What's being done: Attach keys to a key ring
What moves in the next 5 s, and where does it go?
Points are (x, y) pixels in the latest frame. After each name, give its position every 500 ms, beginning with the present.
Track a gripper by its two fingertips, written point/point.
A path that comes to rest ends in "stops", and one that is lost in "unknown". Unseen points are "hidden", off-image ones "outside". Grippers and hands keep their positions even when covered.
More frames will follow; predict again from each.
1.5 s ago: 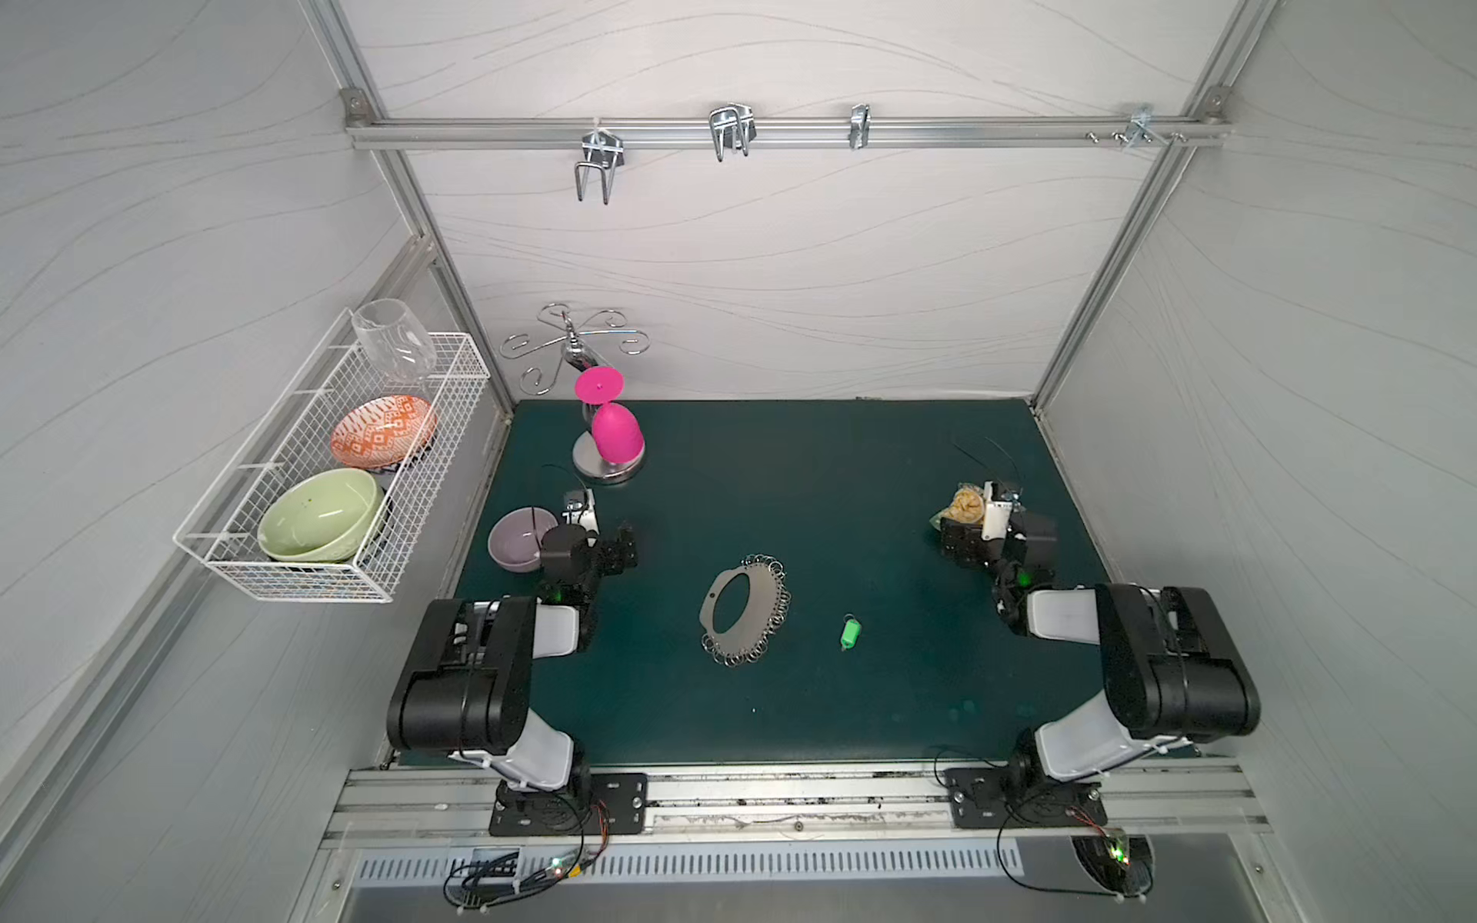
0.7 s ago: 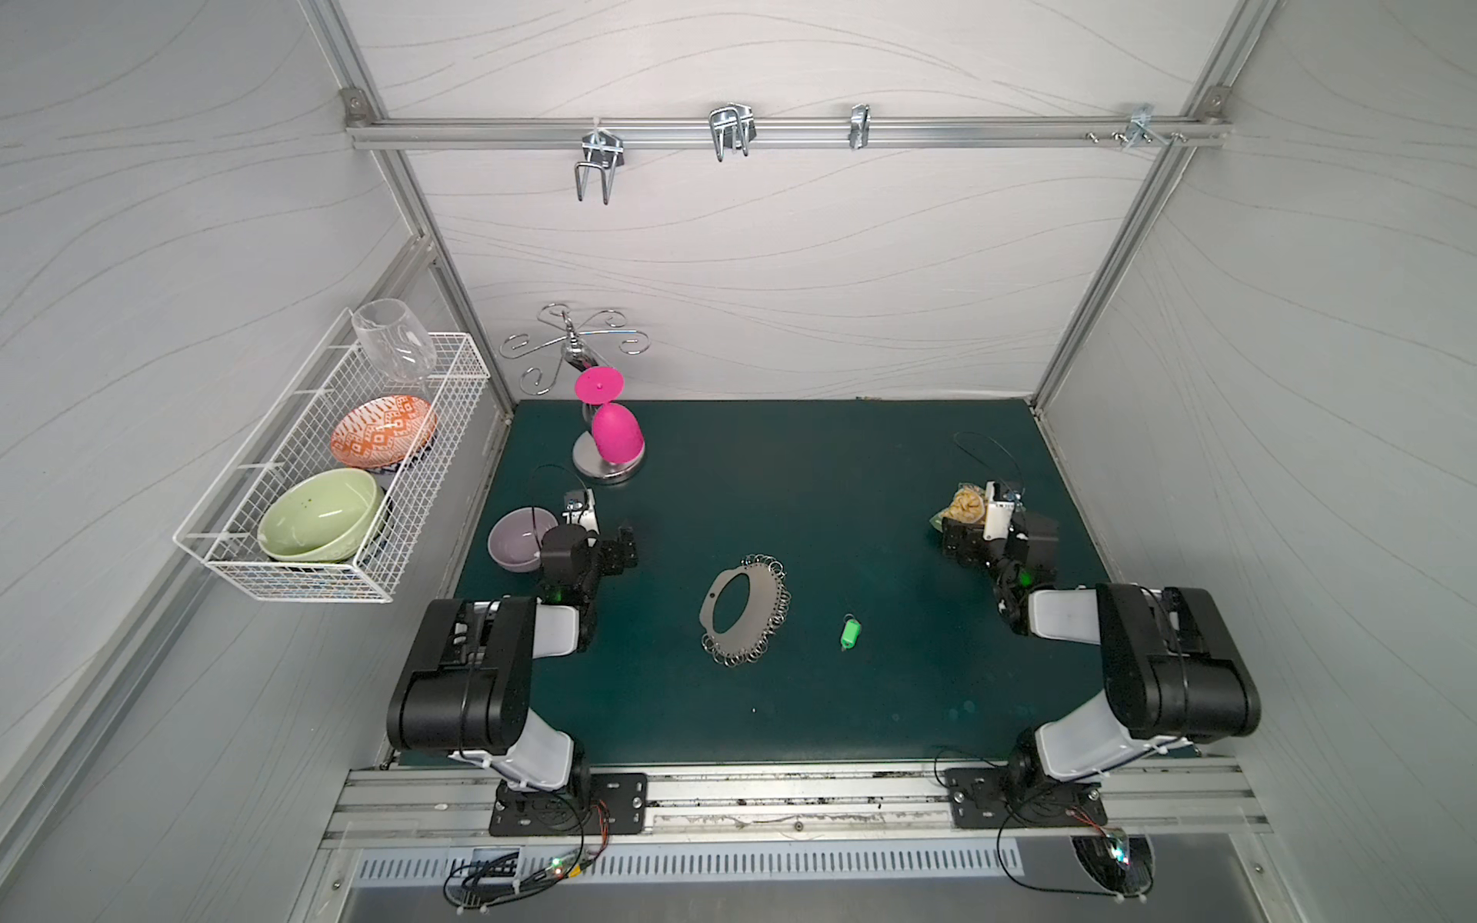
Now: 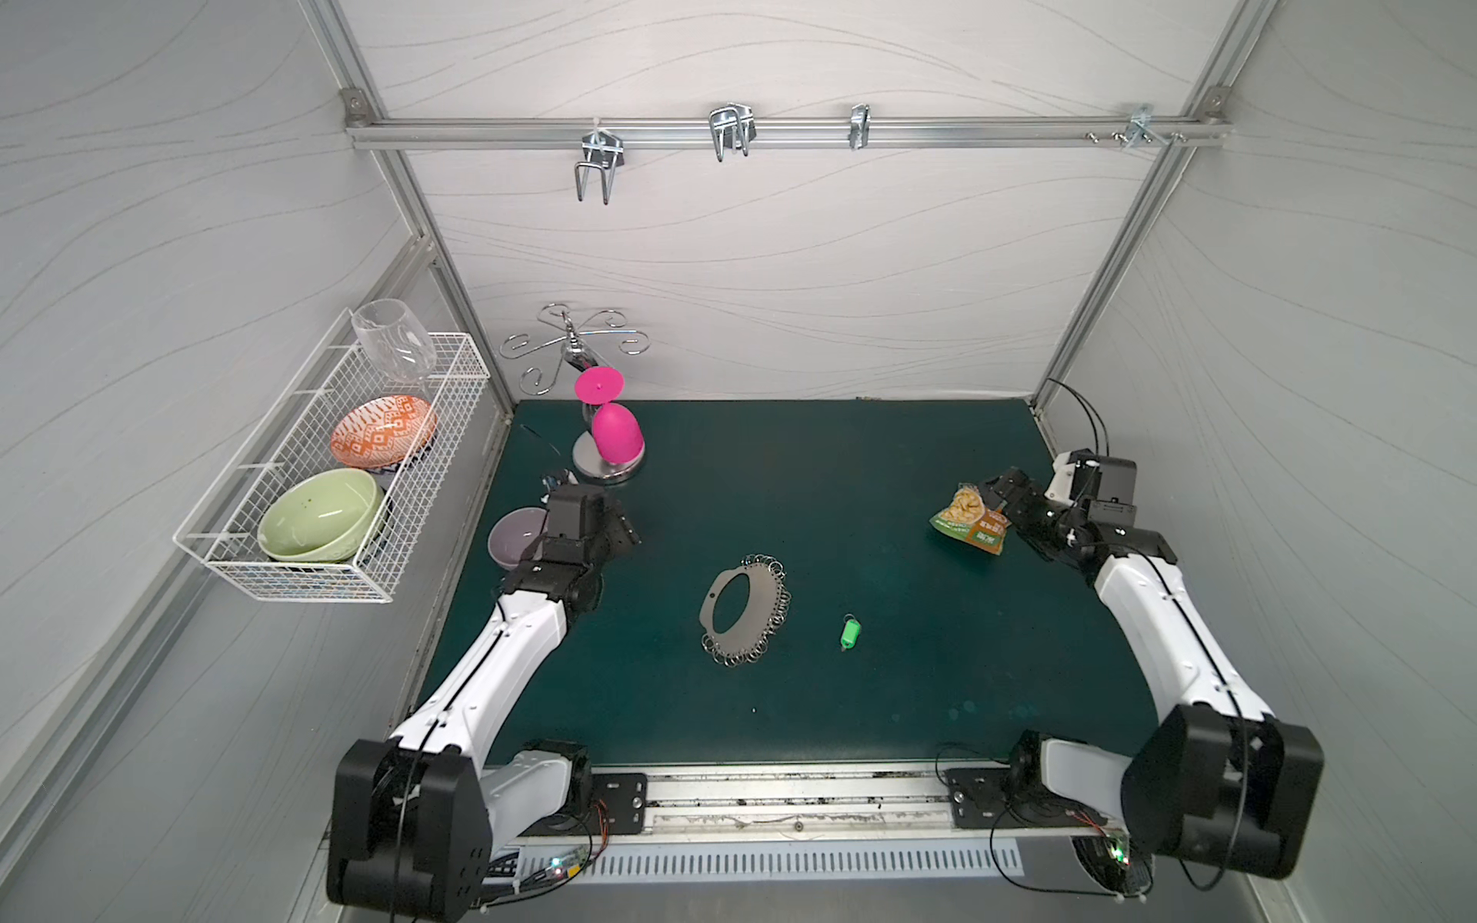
left gripper: (628, 528)/(635, 545) (671, 545)/(677, 562) (714, 561)/(719, 580) (757, 577)/(762, 598) (765, 565)/(775, 578) (768, 559)/(780, 569) stops
right gripper: (995, 482)/(992, 503) (981, 503)/(979, 524) (967, 524)/(966, 545) (953, 545)/(953, 565) stops

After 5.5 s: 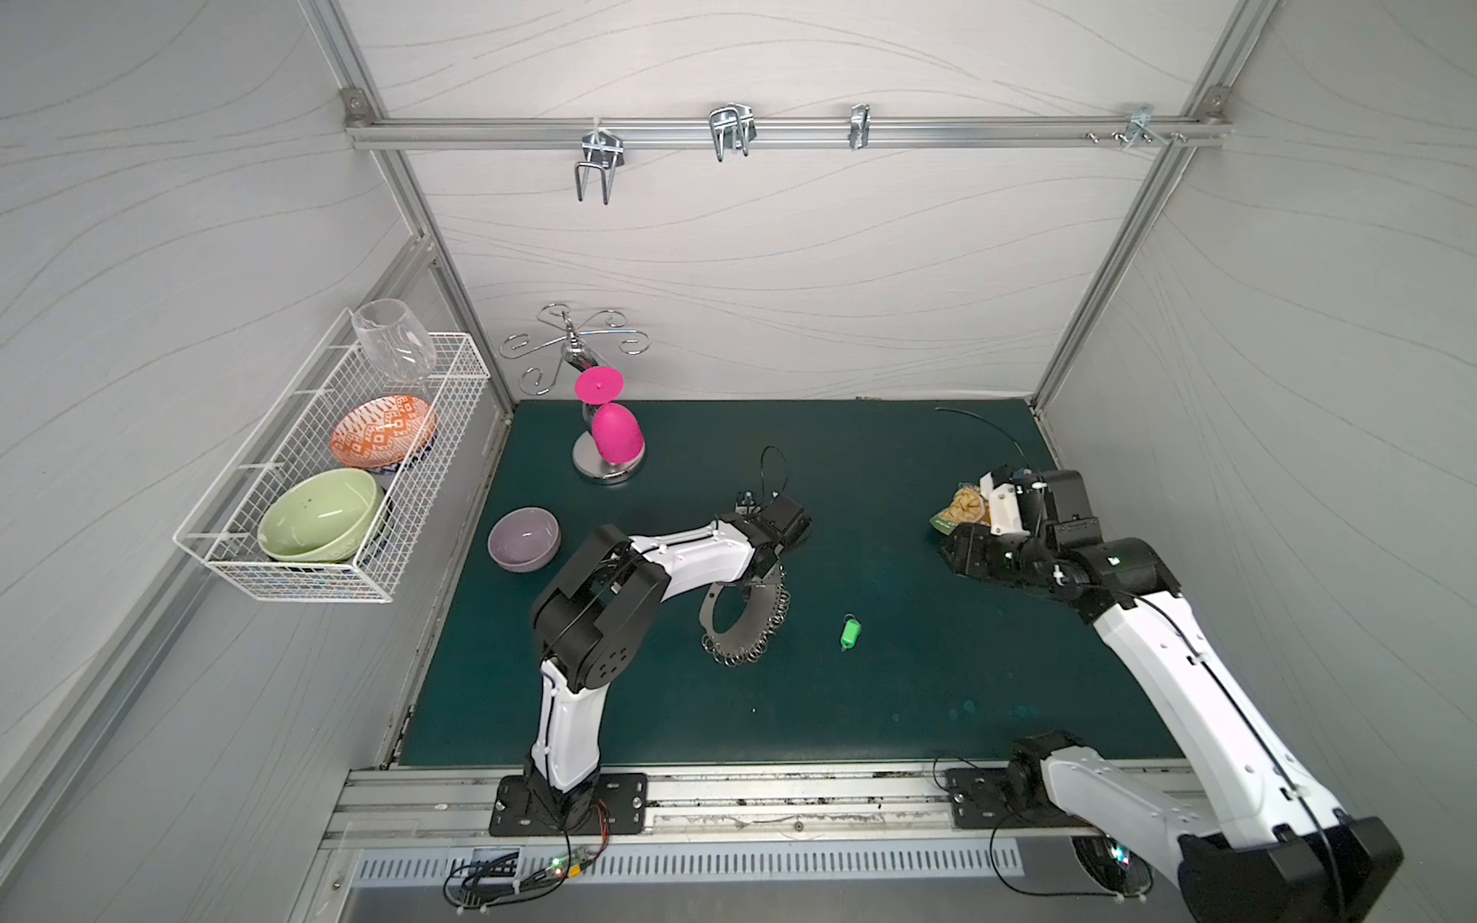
metal key holder with rings: (743, 609) (743, 607) (743, 604) (743, 604) (745, 609) (757, 609) (768, 609) (789, 592) (763, 591) (764, 599) (764, 604)
right gripper: (944, 542)/(944, 558) (944, 542)/(944, 558) (944, 542)/(944, 558) (944, 540)/(944, 556) (940, 529)/(939, 546) (919, 522)/(916, 539) (899, 514)/(893, 532) (865, 511)/(858, 536) (832, 509)/(830, 545) (804, 509)/(806, 536) (792, 519)/(794, 542)

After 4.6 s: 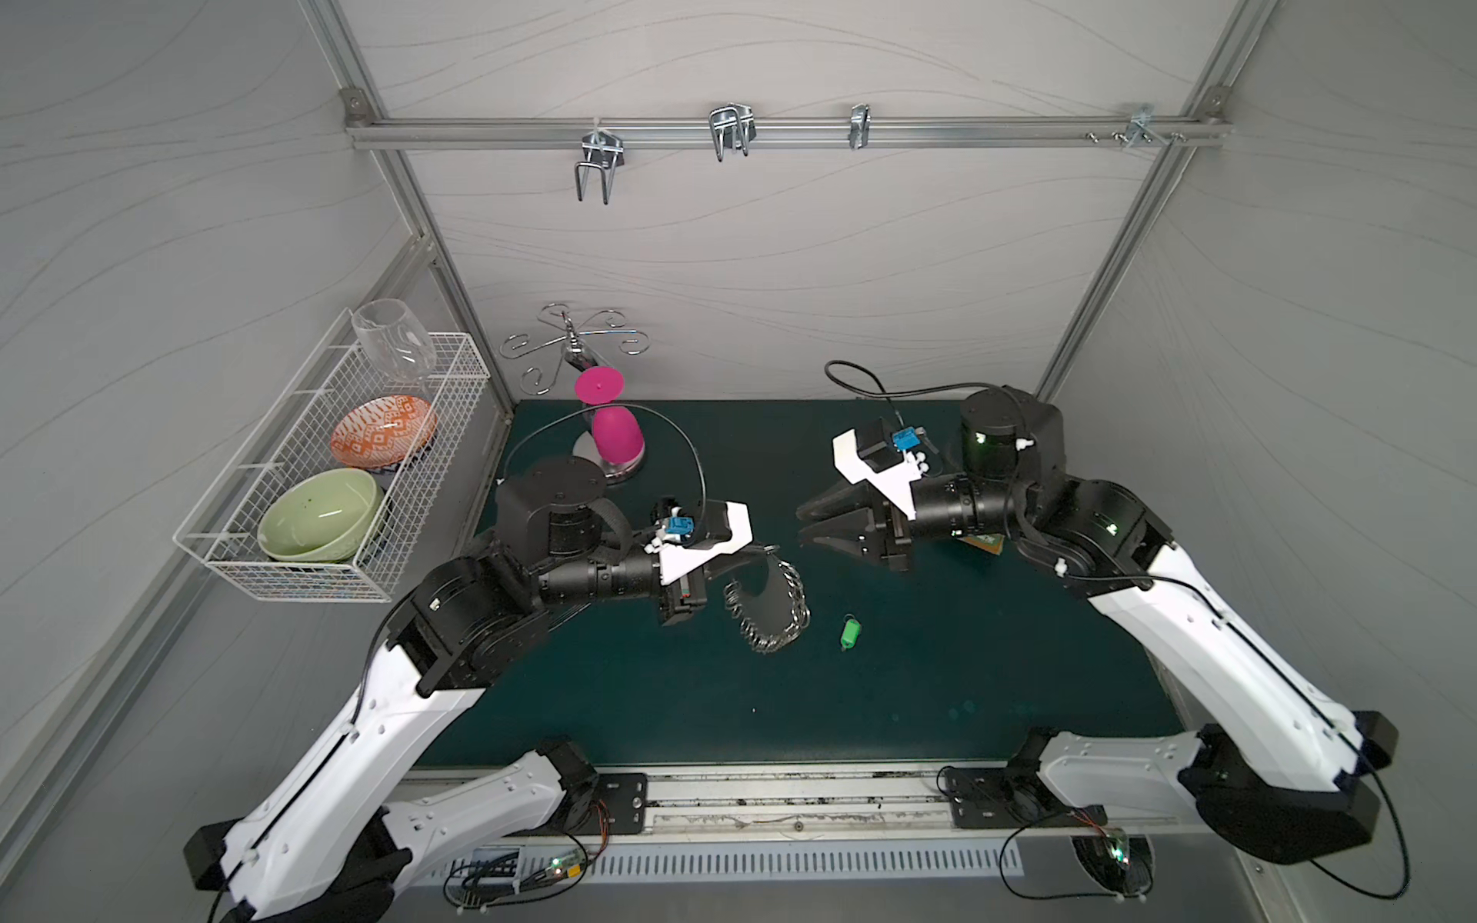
metal key holder with rings: (766, 600) (764, 605) (762, 611) (759, 616) (764, 598) (770, 600) (757, 586) (759, 565) (771, 568) stops
left gripper: (773, 547)/(773, 551) (772, 551)/(772, 555) (770, 555)/(770, 559) (768, 558)/(768, 563) (768, 558)/(768, 563) (759, 553)/(761, 565) (748, 535)/(759, 572) (738, 508)/(752, 538) (764, 503)/(766, 524) (771, 512)/(771, 526) (773, 517)/(773, 526)
right gripper: (798, 510)/(801, 533) (791, 521)/(792, 544) (783, 531)/(784, 555) (775, 542)/(775, 565) (771, 551)/(773, 563) (765, 550)/(765, 554) (757, 528)/(757, 533) (766, 508)/(766, 512) stops

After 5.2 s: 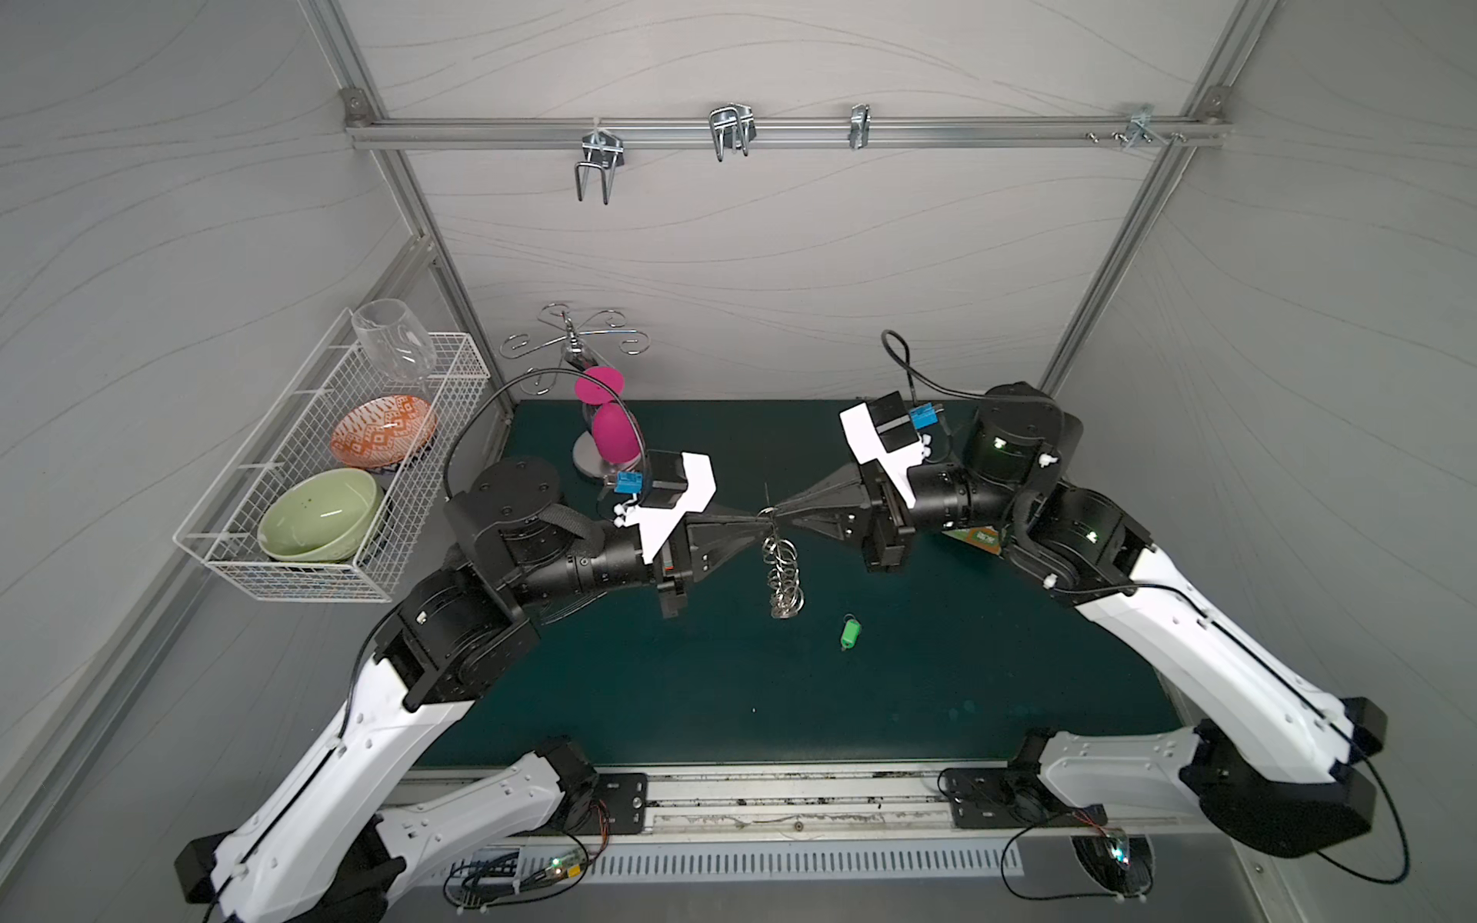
metal key holder with rings: (780, 565) (775, 568) (773, 556) (764, 537) (758, 529) (760, 499) (739, 514) (717, 539) (705, 566) stops
left gripper: (773, 519)/(773, 526) (773, 521)/(773, 526) (771, 514)/(771, 518) (760, 496)/(762, 500) (753, 482)/(756, 487) (758, 457)/(760, 462) (732, 467)/(734, 471) (707, 510)/(710, 514) (692, 540)/(694, 545) stops
right gripper: (766, 510)/(766, 515) (768, 512)/(771, 519) (786, 482)/(790, 536) (813, 446)/(803, 503) (829, 427)/(807, 477) (847, 420)/(825, 446) (856, 461)/(844, 468) (878, 554)/(872, 564) (863, 595)/(860, 610) (855, 605)/(856, 620) (847, 609)/(851, 623)

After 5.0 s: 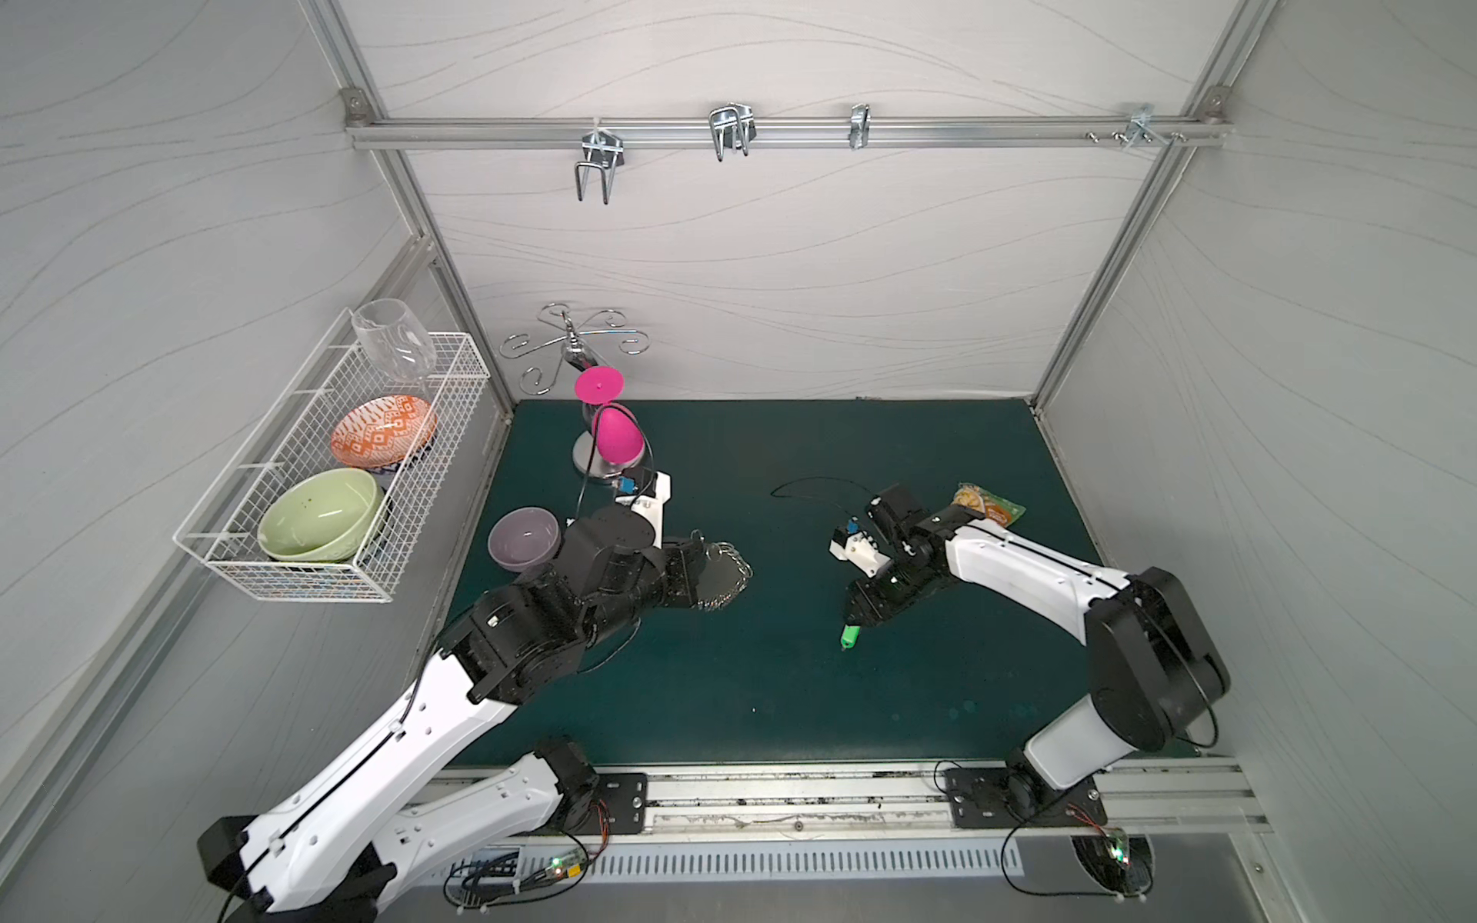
right gripper: (847, 609)/(852, 623) (842, 614)/(849, 623) (842, 609)/(852, 618) (842, 611)/(849, 618) (840, 613)/(847, 618) (838, 610)/(847, 617) (843, 605)/(852, 612) (842, 637)/(849, 645) (830, 654)/(837, 664) (813, 647)/(820, 656) (803, 624)/(810, 635)

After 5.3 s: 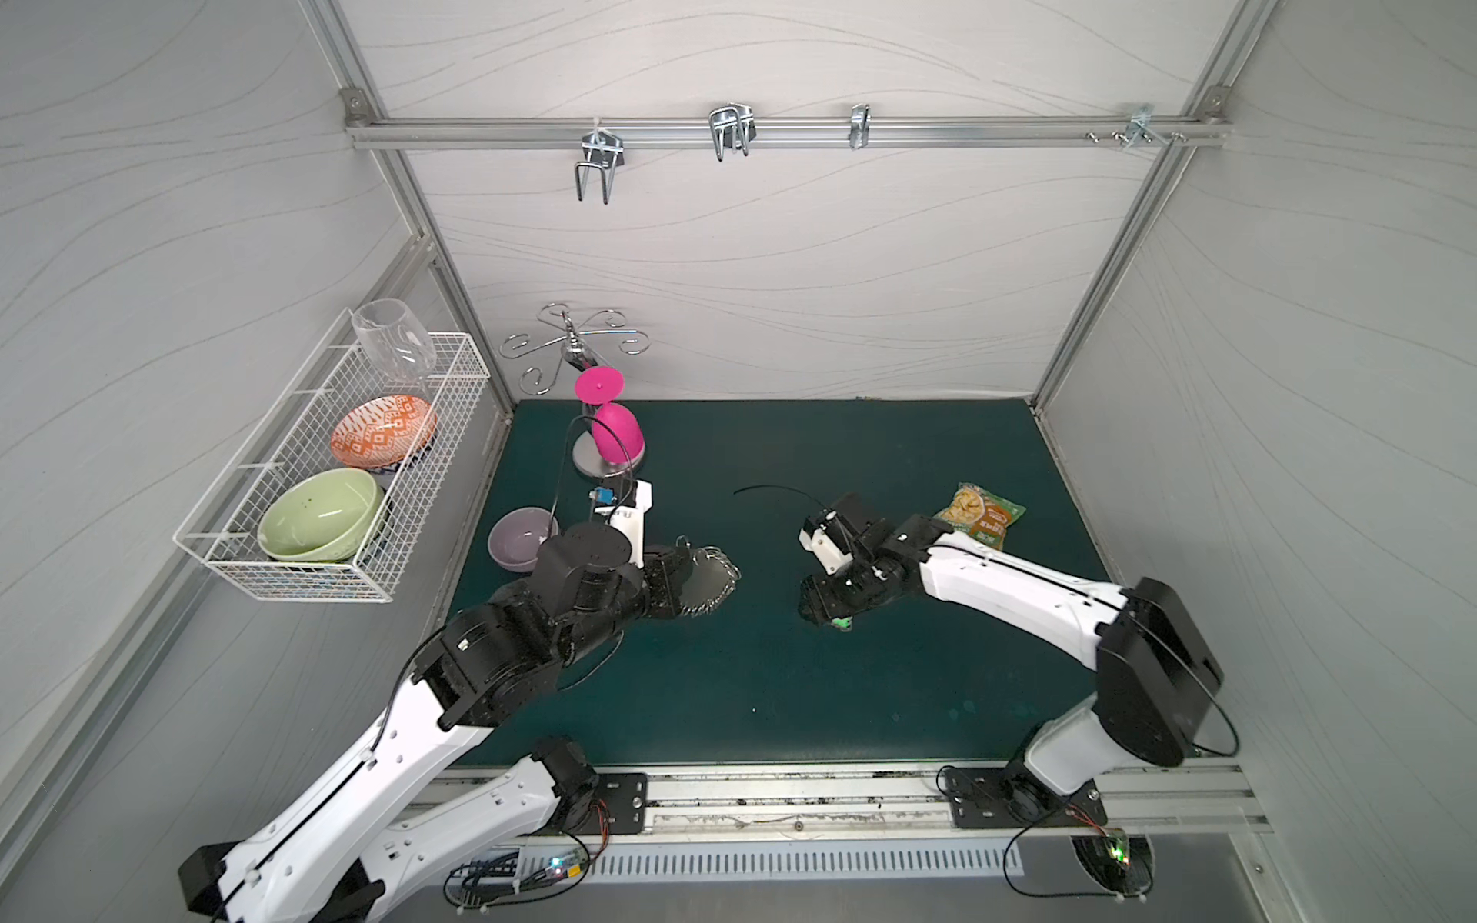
metal key holder with rings: (699, 579) (716, 574) (718, 572) (720, 572) (720, 572) (719, 569) (720, 555) (736, 520) (749, 525) (758, 521) (764, 526)
key with green tag: (838, 618) (838, 618) (838, 618) (837, 619) (836, 620) (841, 604) (854, 566) (851, 555) (843, 528) (820, 511) (815, 498)
left gripper: (685, 549)/(688, 554) (700, 544)/(702, 549) (704, 542)/(707, 547) (706, 542)/(709, 547) (706, 542)/(709, 547) (705, 537)/(708, 542) (707, 520)/(709, 525) (728, 480)/(730, 484) (749, 477)/(752, 481) (760, 473)/(762, 477) (762, 480)/(764, 485)
right gripper: (801, 607)/(808, 618) (855, 613)/(858, 629) (851, 611)/(853, 624) (847, 612)/(849, 620) (845, 613)/(848, 619) (847, 595)/(848, 599) (852, 552)/(852, 556) (853, 533)/(853, 538) (845, 503)/(845, 507) (820, 484)/(820, 489) (815, 473)/(815, 478)

